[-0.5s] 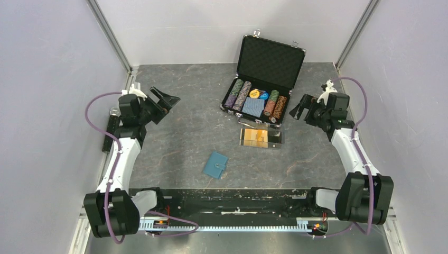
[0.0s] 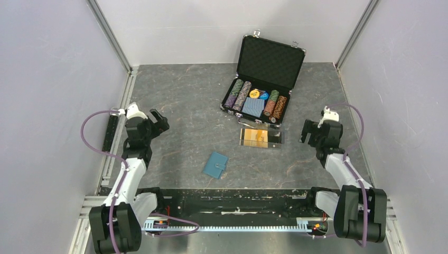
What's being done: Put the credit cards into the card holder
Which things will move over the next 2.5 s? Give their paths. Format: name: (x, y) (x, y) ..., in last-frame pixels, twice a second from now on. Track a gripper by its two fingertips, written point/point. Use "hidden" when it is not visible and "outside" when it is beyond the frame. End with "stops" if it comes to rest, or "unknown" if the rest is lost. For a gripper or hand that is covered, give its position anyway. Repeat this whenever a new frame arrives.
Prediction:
robot's left gripper: (149, 127)/(165, 118) (148, 134)/(165, 129) (147, 122)/(164, 118) (147, 122)/(165, 118) (151, 124)/(168, 120) (155, 123)/(173, 120)
robot's right gripper: (303, 134)/(322, 138) (307, 137)/(327, 141) (306, 130)/(326, 132) (302, 127)/(322, 128) (295, 126)/(315, 125) (296, 125)/(316, 124)

